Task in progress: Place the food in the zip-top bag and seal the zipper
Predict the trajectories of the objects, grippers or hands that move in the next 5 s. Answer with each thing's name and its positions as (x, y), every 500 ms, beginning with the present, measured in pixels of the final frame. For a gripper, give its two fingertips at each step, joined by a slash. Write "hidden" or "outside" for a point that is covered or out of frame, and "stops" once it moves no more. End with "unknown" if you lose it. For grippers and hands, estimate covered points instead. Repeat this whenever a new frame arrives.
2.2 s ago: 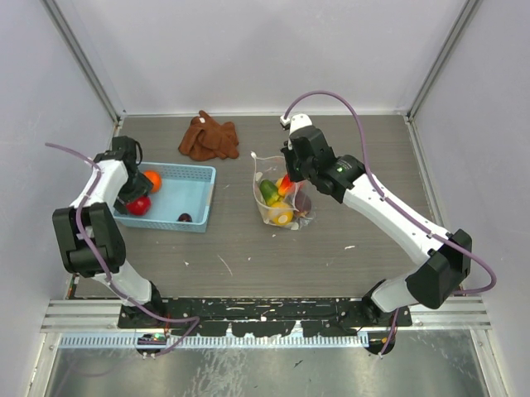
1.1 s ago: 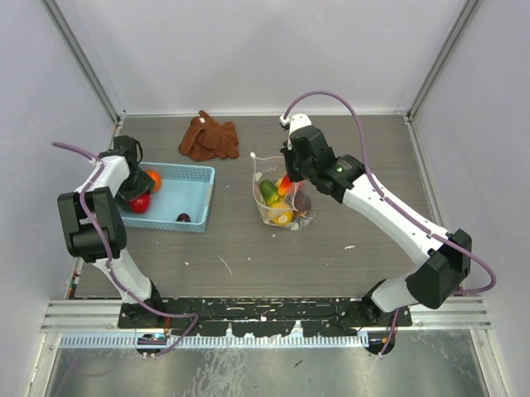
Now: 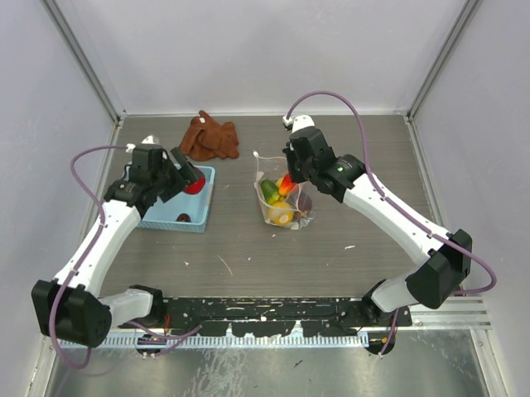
red apple: (193, 182) (235, 176) (259, 175) (266, 184) (264, 197) stops
robot's left gripper: (182, 189)/(200, 176) (223, 180)/(242, 175) (249, 177)/(270, 177) (255, 183)/(276, 183) (252, 182)/(278, 181) (224, 171)/(253, 169) (171, 178)/(197, 163) (149, 197)/(167, 175) (146, 203)/(158, 178) (146, 202)/(155, 179) (141, 201)/(152, 177)

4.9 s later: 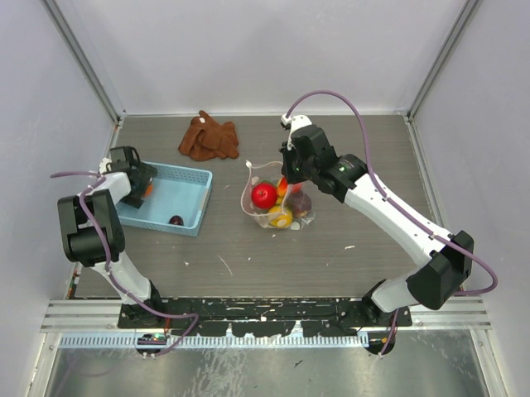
orange: (142, 188) (142, 187) (141, 188) (154, 180) (175, 169) (212, 176) (244, 184) (257, 190) (260, 209) (261, 218) (261, 218)
robot's left gripper: (142, 200)/(153, 177) (134, 199)/(146, 176) (135, 198)/(146, 180) (147, 190)/(160, 171) (167, 176)/(183, 160) (204, 182)/(223, 172) (236, 189)/(257, 187) (247, 196)/(269, 196) (250, 198)/(277, 198) (246, 198)/(273, 198) (228, 210)/(253, 206)

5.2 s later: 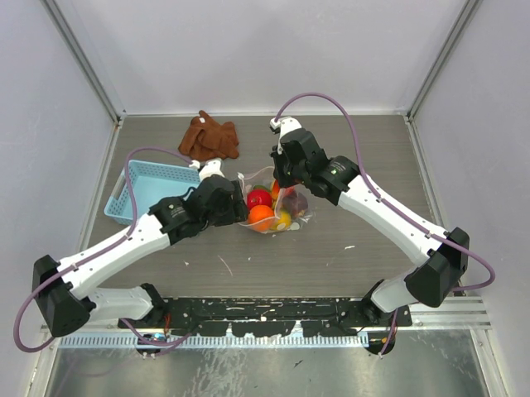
red apple: (259, 200) (253, 196) (246, 192) (249, 190) (253, 188) (256, 191) (259, 193) (263, 196) (266, 199) stops
orange: (261, 218) (258, 214) (254, 210) (263, 203) (274, 195) (279, 195) (284, 195) (289, 195) (294, 194) stops
clear dotted zip-top bag: (274, 201) (268, 199) (260, 196) (262, 193) (266, 190) (269, 191) (273, 192) (277, 194) (280, 195) stops
robot's left gripper: (228, 214)/(247, 211) (240, 217)/(241, 217) (243, 197)/(243, 197) (242, 197)/(242, 197) (248, 189)/(248, 189) (246, 195)/(247, 195) (242, 200)/(244, 200) (222, 197)/(243, 193) (177, 199)/(205, 191) (164, 215)/(190, 209) (167, 225)/(190, 220)
robot's right gripper: (276, 175)/(276, 175) (276, 174)/(276, 174) (287, 171)/(287, 171) (288, 178)/(288, 178) (285, 161)/(285, 161) (285, 162)/(285, 162) (288, 166)/(288, 166) (289, 165)/(289, 165) (286, 167)/(286, 167) stops

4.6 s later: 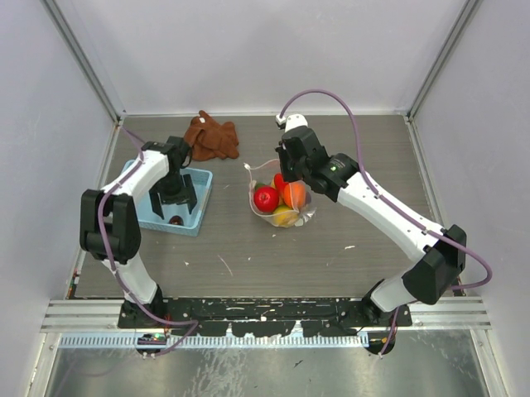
small dark plum: (176, 222) (176, 222) (180, 222) (181, 217) hidden hidden hidden hidden (274, 212) stops
robot's left gripper: (164, 218)/(189, 213) (168, 227)/(191, 222) (175, 229)/(190, 226) (175, 223)/(188, 220) (186, 207)/(200, 204) (224, 190)/(237, 190) (261, 187)/(273, 189) (267, 189)/(286, 192) (260, 189)/(282, 192) (237, 197)/(260, 197) (247, 203)/(251, 203)

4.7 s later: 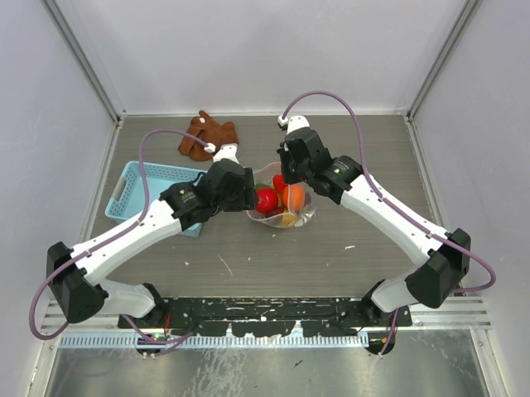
red apple: (266, 200) (259, 203) (253, 206) (251, 208) (247, 208) (249, 210) (253, 214) (261, 218) (270, 222) (275, 225) (277, 225)
orange: (294, 196) (287, 200) (280, 203) (277, 206) hidden hidden (280, 208) hidden hidden hidden hidden
small dark plum: (274, 212) (269, 214) (264, 217) hidden hidden hidden hidden hidden hidden hidden hidden
clear dotted zip-top bag: (281, 196) (274, 200) (267, 204) (265, 206) (258, 209) (258, 211) (260, 213) (269, 215) (280, 218) (284, 219) (286, 220)
robot's left gripper: (237, 199)/(256, 198) (247, 202)/(248, 202) (240, 203)/(241, 203) (238, 204)/(238, 204) (237, 204)/(238, 204) (233, 203)/(237, 201) (198, 197)/(219, 189) (210, 211)/(233, 211) (238, 199)/(257, 213) (252, 202)/(265, 222) (256, 197)/(267, 216)
robot's right gripper: (284, 170)/(284, 170) (283, 170)/(283, 170) (267, 182)/(286, 174) (262, 215)/(284, 193) (260, 227)/(276, 206) (272, 218)/(273, 215) (281, 216)/(281, 215) (299, 212)/(299, 212) (313, 213)/(313, 213) (318, 215)/(318, 215) (320, 215)/(321, 215)

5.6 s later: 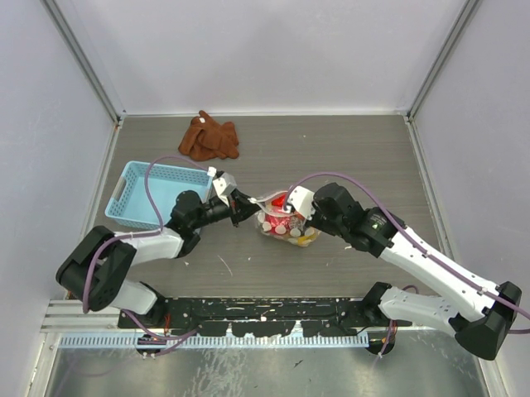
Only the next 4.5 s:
red apple: (274, 223) (263, 221) (255, 227) (247, 230) (244, 227) (243, 226) (242, 227) (242, 227) (246, 226) (250, 225)
orange: (298, 216) (289, 210) (284, 214) (276, 219) (274, 214) (274, 211) hidden hidden hidden (284, 213)
clear dotted zip-top bag: (286, 219) (272, 221) (264, 223) (257, 224) (255, 224) (254, 224) (254, 225) (255, 225) (258, 225) (262, 225)
robot's left gripper: (264, 203)/(264, 203) (244, 204)/(245, 205) (234, 211)/(234, 211) (230, 210)/(231, 210) (221, 209)/(221, 209) stops
robot's right gripper: (323, 213)/(323, 213) (314, 211)/(315, 211) (299, 218)/(305, 209) (271, 226)/(277, 208) (287, 208)/(287, 208) (286, 212)/(288, 208) (266, 223)/(274, 197) (241, 222)/(244, 193) (242, 218)/(243, 200) (248, 208)/(248, 208)

